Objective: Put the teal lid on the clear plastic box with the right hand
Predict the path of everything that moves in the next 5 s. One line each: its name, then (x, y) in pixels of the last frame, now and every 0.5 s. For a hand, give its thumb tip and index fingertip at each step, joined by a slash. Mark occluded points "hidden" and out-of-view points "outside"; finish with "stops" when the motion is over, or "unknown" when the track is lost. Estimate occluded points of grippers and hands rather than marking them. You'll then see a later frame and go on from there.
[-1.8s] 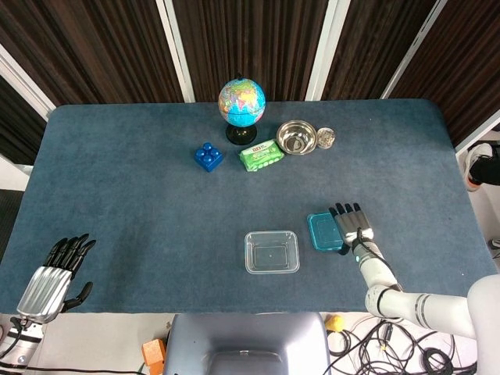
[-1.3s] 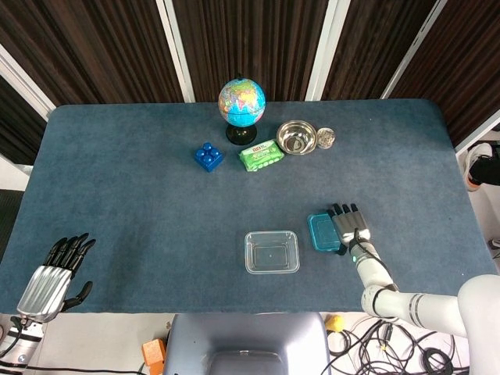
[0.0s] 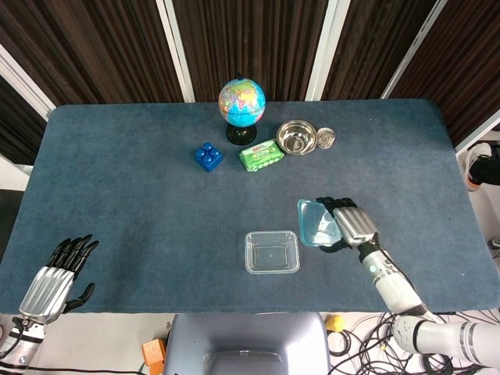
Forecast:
teal lid: (324, 223) (297, 242) (283, 249) (278, 247) (276, 247) (271, 250) (270, 252) (272, 253) (274, 255) stops
right robot hand: (320, 248)/(316, 199) (293, 267)/(289, 219) (278, 274)/(276, 225) (273, 272)/(272, 224) (271, 272)/(270, 224) (269, 273)/(268, 235) (271, 274)/(272, 242) (274, 275)/(274, 245) (277, 276)/(275, 244) (280, 278)/(274, 243) (283, 280)/(272, 240)

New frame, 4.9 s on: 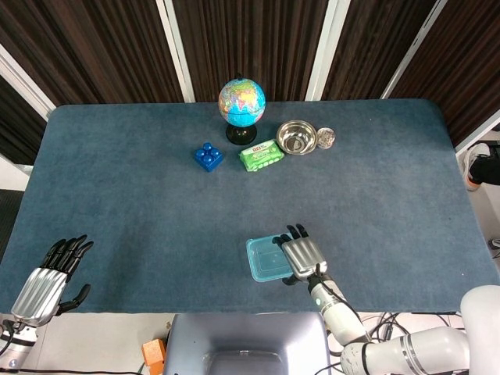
right robot hand: (282, 280)/(273, 241) (285, 280)/(272, 233) (291, 268)/(280, 248) (311, 272)/(302, 254) (309, 275)/(298, 256) (308, 277)/(296, 258) (307, 276)/(296, 257) (298, 270)/(286, 251) (274, 266)/(262, 248) stops

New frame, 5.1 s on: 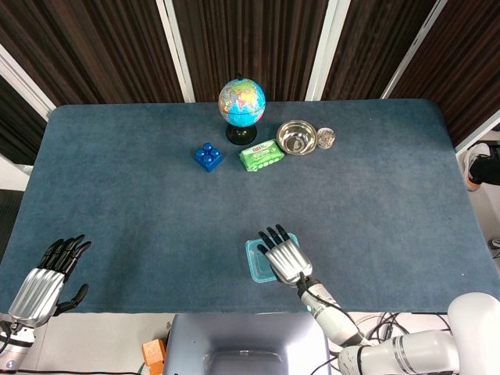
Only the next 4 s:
right robot hand: (271, 265)/(259, 246) (275, 271)/(262, 252) (281, 279)/(267, 263) (283, 284)/(269, 268) (280, 285)/(265, 269) (278, 284)/(264, 269) (279, 284)/(265, 269) (280, 283)/(265, 268) (281, 281)/(267, 266)

